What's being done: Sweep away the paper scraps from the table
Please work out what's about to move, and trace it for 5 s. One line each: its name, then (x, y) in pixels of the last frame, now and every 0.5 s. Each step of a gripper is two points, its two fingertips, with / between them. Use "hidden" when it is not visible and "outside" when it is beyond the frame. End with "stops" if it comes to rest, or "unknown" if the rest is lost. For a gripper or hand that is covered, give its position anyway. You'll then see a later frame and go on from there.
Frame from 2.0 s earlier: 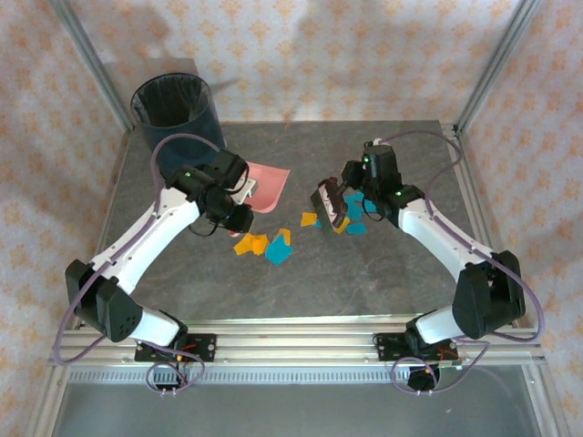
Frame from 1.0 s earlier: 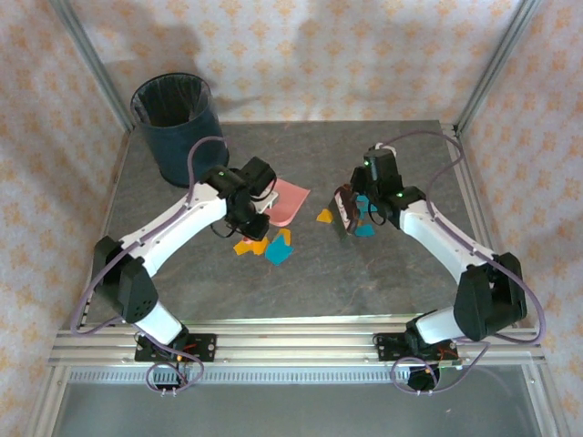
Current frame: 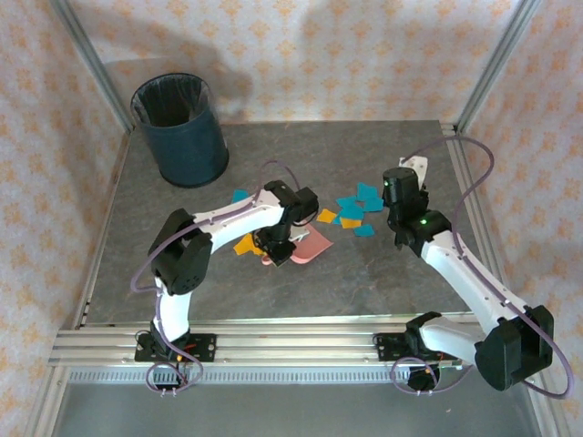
pink dustpan: (302, 242) (308, 245) (312, 243) (315, 242) (313, 240) stops
brown hand brush: (399, 218) (395, 225) (378, 222) (362, 221) (375, 219) (388, 217) (394, 212) (392, 202) (388, 197) (370, 203) (356, 217)
orange paper scrap: (350, 222) (350, 222) (350, 222) (335, 220) (330, 222) (324, 224) (321, 225) (321, 225) (321, 225) (320, 227) (319, 234)
blue paper scrap: (363, 230) (363, 230) (361, 232) (340, 231) (332, 233) (324, 234) (320, 235) stops
blue paper scrap: (350, 208) (350, 208) (350, 208) (340, 208) (337, 209) (334, 211) (332, 212) (332, 212) (332, 212) (330, 215) (324, 220)
blue paper scrap: (369, 198) (368, 198) (367, 198) hidden hidden hidden (369, 198) (369, 198) (368, 198) (346, 204) (329, 216)
robot's left gripper: (271, 257)/(275, 262) (278, 258)/(282, 263) (282, 257)/(286, 261) (285, 257)/(289, 261) (286, 256)/(290, 261) (280, 252)/(285, 257) stops
robot's right gripper: (404, 182)/(412, 183) (392, 191)/(400, 191) (375, 190)/(383, 189) (360, 189)/(368, 188) (354, 193)/(361, 192) (376, 186)/(384, 186) (408, 179)/(416, 181) (403, 171)/(411, 172) (381, 165)/(389, 164) (355, 174)/(362, 171) (345, 188)/(352, 184)

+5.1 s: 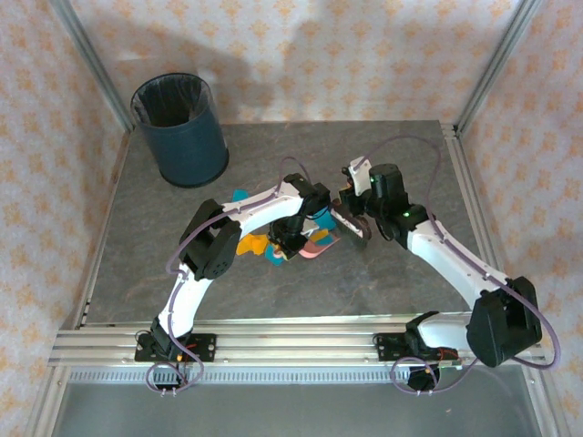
pink dustpan: (311, 237) (311, 237) (311, 237) (311, 237) (311, 237) (312, 239) (317, 243) (321, 246) (323, 247) (323, 247) (322, 226)
brown hand brush: (353, 220) (355, 229) (370, 210) (361, 216) (352, 222) (347, 225) (348, 224) (349, 224) (353, 221) (360, 216) (378, 219)
orange paper scrap: (319, 235) (312, 241) (312, 241) (310, 243) (309, 244) (310, 246) (314, 250) (318, 254) (320, 256) (321, 255) (319, 235)
blue paper scrap: (322, 239) (320, 242) (320, 242) (319, 244) (318, 245) (319, 248) (322, 252) (326, 256) (328, 257) (329, 256) (327, 236)
blue paper scrap: (323, 221) (321, 230) (320, 231) (319, 233) (318, 234) (320, 236) (324, 240) (329, 244) (331, 246) (331, 245) (330, 224)
blue paper scrap: (326, 218) (323, 221) (325, 221) (322, 222) (320, 223) (319, 224) (322, 228) (326, 232) (327, 233) (327, 232) (324, 212)
robot's left gripper: (280, 252)/(284, 256) (280, 252)/(284, 256) (279, 253)/(283, 257) (279, 254)/(283, 258) (279, 254)/(283, 258) (282, 255)/(286, 259) (287, 260)/(291, 265) (290, 263)/(294, 268) (290, 263)/(294, 267) (291, 262)/(294, 266) (293, 245)/(297, 250)
robot's right gripper: (343, 191)/(350, 188) (349, 199)/(356, 196) (368, 179)/(376, 178) (352, 176)/(359, 175) (339, 186)/(346, 184) (355, 194)/(362, 192) (370, 184)/(378, 183) (353, 190)/(361, 188) (346, 195)/(353, 193) (362, 189)/(370, 189) (392, 190)/(400, 191)

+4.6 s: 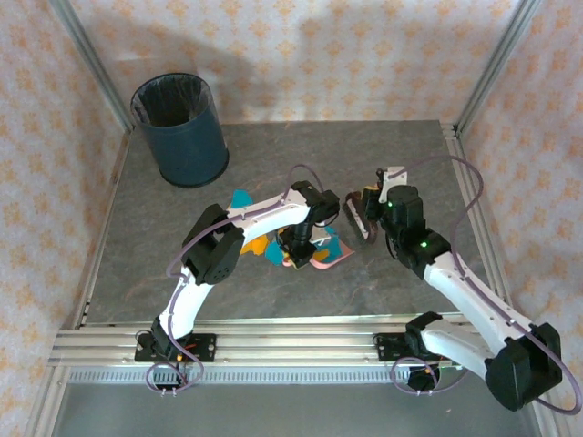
pink dustpan: (323, 247) (322, 220) (308, 184) (280, 142) (244, 106) (212, 87) (201, 76) (200, 75) (195, 70) (190, 71) (184, 70)
brown hand brush: (362, 215) (383, 219) (378, 224) (373, 229) (372, 229) stops
orange paper scrap: (321, 255) (319, 229) (305, 193) (279, 148) (248, 115) (220, 94) (209, 83) (207, 81) (200, 76) (196, 76) hidden
blue paper scrap: (329, 256) (327, 231) (313, 194) (288, 149) (257, 113) (229, 90) (216, 77) (212, 74) (203, 69) hidden hidden
blue paper scrap: (331, 245) (330, 218) (315, 180) (288, 135) (252, 98) (220, 80) (207, 70) (203, 71) (194, 70) (187, 75) (188, 72)
blue paper scrap: (327, 232) (323, 207) (308, 168) (276, 122) (239, 89) (209, 75) (198, 67) (195, 70) (187, 70) (182, 75) (177, 75)
robot's left gripper: (292, 261)/(296, 266) (291, 241)/(296, 245) (280, 210)/(286, 214) (258, 173)/(264, 175) (234, 146)/(240, 146) (217, 128)/(224, 127) (215, 116)/(221, 113) (222, 112)/(226, 107) (223, 100)/(225, 94) (222, 91)/(222, 85) (219, 85)/(218, 78)
robot's right gripper: (369, 188)/(377, 188) (393, 192)/(401, 193) (387, 196)/(395, 197) (380, 200)/(388, 200) (378, 201)/(386, 201) stops

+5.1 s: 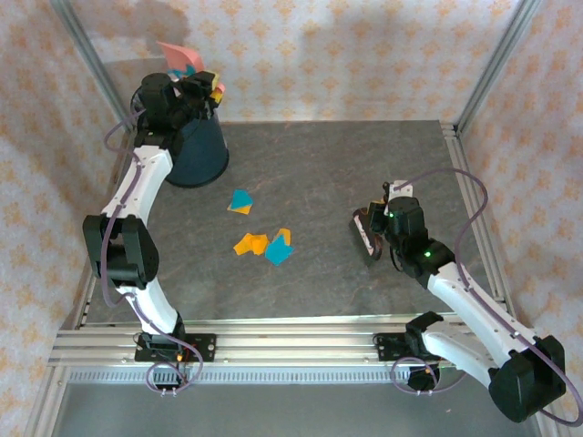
pink dustpan: (183, 70) (181, 71) (180, 75) (182, 70) (184, 69) (205, 91) (207, 130) (195, 145) (195, 146) (194, 148) (207, 154)
brown hand brush: (369, 232) (368, 233) (368, 233) (368, 233) (367, 233) (363, 233) (336, 227) (287, 214) (267, 227) (246, 240) (265, 234)
orange paper scrap: (260, 244) (260, 244) (260, 244) (260, 244) (260, 244) (260, 244) (260, 244) (260, 244) (260, 244) (261, 243) (282, 234)
orange paper scrap: (282, 237) (282, 237) (282, 237) (282, 237) (282, 237) (282, 237) (282, 237) hidden hidden (282, 237) (300, 233)
blue paper scrap: (278, 250) (278, 250) (278, 250) (278, 250) (278, 250) (278, 250) (278, 250) (278, 250) (278, 250) (278, 250) (295, 246)
robot's left gripper: (218, 83)/(216, 77) (216, 79)/(214, 73) (215, 77)/(211, 71) (217, 84)/(215, 77) (213, 103)/(215, 97) (216, 133)/(222, 130) (204, 173)/(211, 173) (191, 186)/(199, 187) (189, 190)/(196, 190) (189, 190)/(196, 191) (196, 193)/(203, 194)
robot's right gripper: (376, 203)/(383, 204) (375, 204)/(382, 204) (374, 204)/(382, 204) (374, 204)/(382, 204) (374, 204)/(382, 204) (372, 203)/(379, 203) (350, 195)/(357, 196) (303, 177)/(309, 178) (252, 193)/(257, 193) (246, 204)/(252, 204) (275, 194)/(281, 194)

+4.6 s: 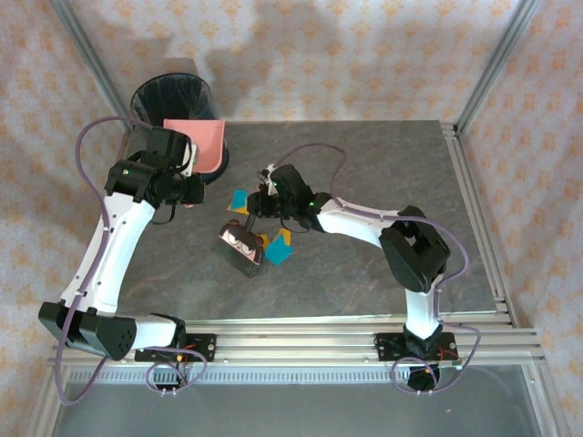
pink dustpan: (194, 148) (211, 155) (227, 162) (225, 161) (212, 157) (214, 158) (224, 162) (233, 166) (247, 173) (259, 186) (270, 210)
brown hand brush: (242, 243) (271, 231) (300, 220) (291, 212) (250, 202) (239, 201) (261, 201) (283, 201) (310, 210) (320, 211) (335, 214)
orange paper scrap: (261, 243) (288, 232) (314, 221) (322, 219) (322, 220) (322, 220) (322, 220) (322, 220) (327, 220) stops
orange paper scrap: (282, 237) (305, 233) (327, 228) (336, 227) (336, 227) (336, 227) (336, 227) (336, 227) (338, 229) stops
blue paper scrap: (278, 250) (299, 245) (320, 240) (327, 238) stops
blue paper scrap: (240, 198) (240, 198) (240, 198) (240, 198) hidden hidden hidden hidden (312, 200) hidden hidden
robot's left gripper: (189, 190)/(197, 191) (198, 194)/(205, 194) (218, 202)/(225, 204) (209, 199)/(216, 201) (199, 197)/(206, 199) (199, 198)/(207, 199) (203, 198)/(210, 200) (213, 202)/(220, 204) (226, 208)/(232, 210) (233, 215)/(239, 219) (247, 242)/(252, 246)
robot's right gripper: (248, 204)/(254, 204) (282, 191)/(289, 191) (312, 182)/(319, 182) (301, 179)/(308, 179) (263, 166)/(269, 168) (252, 167)/(257, 170) (263, 168)/(268, 171) (295, 171)/(301, 174) (332, 183)/(338, 187) (333, 183)/(340, 185) (369, 178)/(378, 179)

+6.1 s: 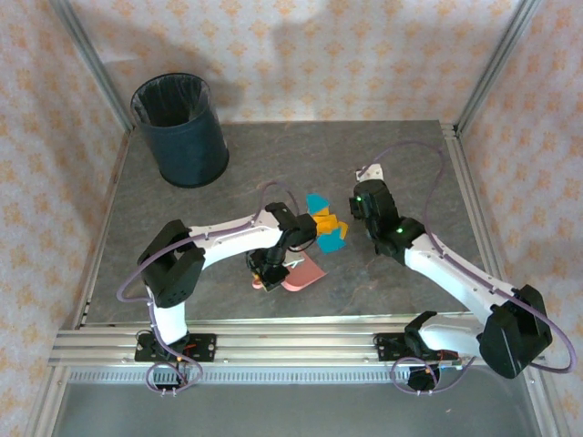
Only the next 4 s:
pink dustpan: (295, 269) (298, 265) (301, 262) (303, 259) (298, 255) (295, 251) stops
brown hand brush: (373, 225) (361, 229) (349, 234) (337, 239) (345, 227) (361, 217) (357, 204) (341, 196) (327, 198)
orange paper scrap: (322, 225) (318, 229) (314, 233) (310, 237) (307, 234) stops
orange paper scrap: (330, 223) (325, 227) (319, 230) (314, 234) (313, 229) stops
orange paper scrap: (341, 229) hidden hidden hidden hidden (306, 239) stops
blue paper scrap: (330, 240) (323, 244) (317, 247) (311, 250) (301, 250) (295, 249) stops
robot's left gripper: (262, 282)/(266, 287) (265, 281)/(269, 286) (271, 279)/(275, 284) (271, 275)/(276, 280) (268, 273)/(273, 277) (264, 270)/(269, 274) stops
robot's right gripper: (363, 190)/(371, 189) (354, 193)/(362, 191) (341, 197)/(348, 194) (327, 205)/(334, 202) (331, 207)/(339, 204) (356, 181)/(364, 180) (351, 167)/(359, 166) (329, 165)/(337, 163) (317, 171)/(324, 168)

